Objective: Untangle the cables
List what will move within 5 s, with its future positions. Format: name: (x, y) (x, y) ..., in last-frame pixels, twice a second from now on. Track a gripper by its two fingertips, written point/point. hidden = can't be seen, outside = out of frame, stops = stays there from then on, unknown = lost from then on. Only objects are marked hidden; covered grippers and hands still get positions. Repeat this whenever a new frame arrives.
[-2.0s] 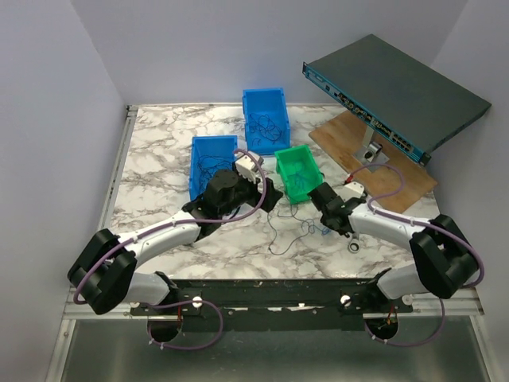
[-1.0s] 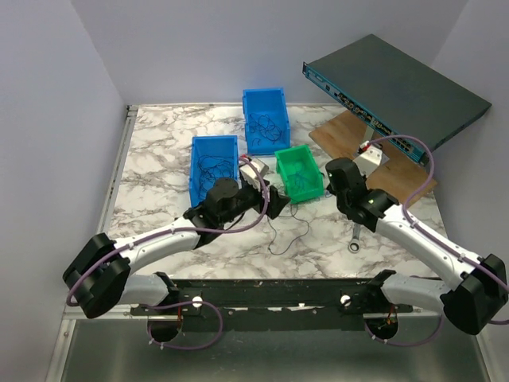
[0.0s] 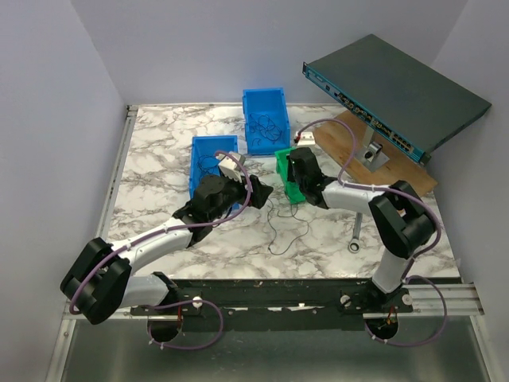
thin black cable: (286, 227) (286, 227) (286, 227) (286, 227) (282, 227) (272, 226) (268, 226) (269, 226) (266, 214) (270, 177) (268, 118)
robot's left gripper: (252, 179)/(272, 187) (252, 179)/(273, 187) (253, 179)/(273, 188) (253, 178)/(273, 187) (253, 178)/(273, 187) (243, 175)/(265, 183) (232, 171)/(256, 176) (230, 173)/(254, 177) (230, 173)/(254, 178) (229, 174)/(252, 178) (215, 175)/(239, 175)
robot's right gripper: (292, 165)/(292, 165) (294, 176)/(299, 176) (289, 160)/(316, 160) (298, 205)/(322, 206) (286, 223)/(307, 226) (260, 231)/(286, 227) (259, 231)/(285, 227) (276, 230)/(277, 230) (271, 201)/(272, 201) (277, 149)/(278, 149) (274, 73)/(275, 73)

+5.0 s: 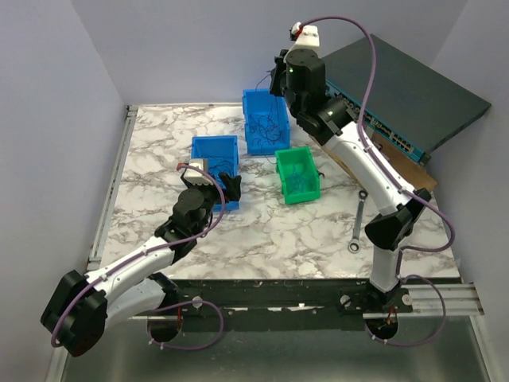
thin black cable: (268, 118) (278, 89) (266, 124) (266, 139) (266, 140) (266, 140) (266, 138) (265, 134) (267, 131) stops
robot's right gripper: (274, 72)/(275, 72) (286, 42)/(287, 42) (269, 91)/(270, 91) (264, 129)/(267, 129) (253, 114)/(274, 114) (260, 146)/(274, 139) (260, 160)/(267, 155) (263, 146)/(263, 146) (269, 111)/(269, 111) (257, 118)/(277, 115) (279, 138)/(301, 133)

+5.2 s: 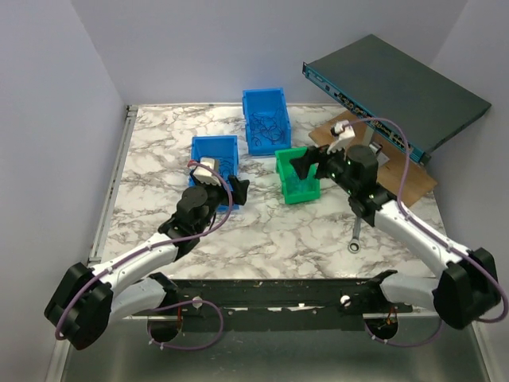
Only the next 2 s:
robot's left gripper: (223, 176)/(248, 179) (214, 180)/(240, 186) (157, 187)/(187, 184) (151, 179)/(179, 174) (159, 170)/(186, 170)
robot's right gripper: (291, 159)/(314, 152) (311, 201)/(335, 194) (350, 181)/(371, 187) (346, 189)/(370, 193) (339, 175)/(364, 175)

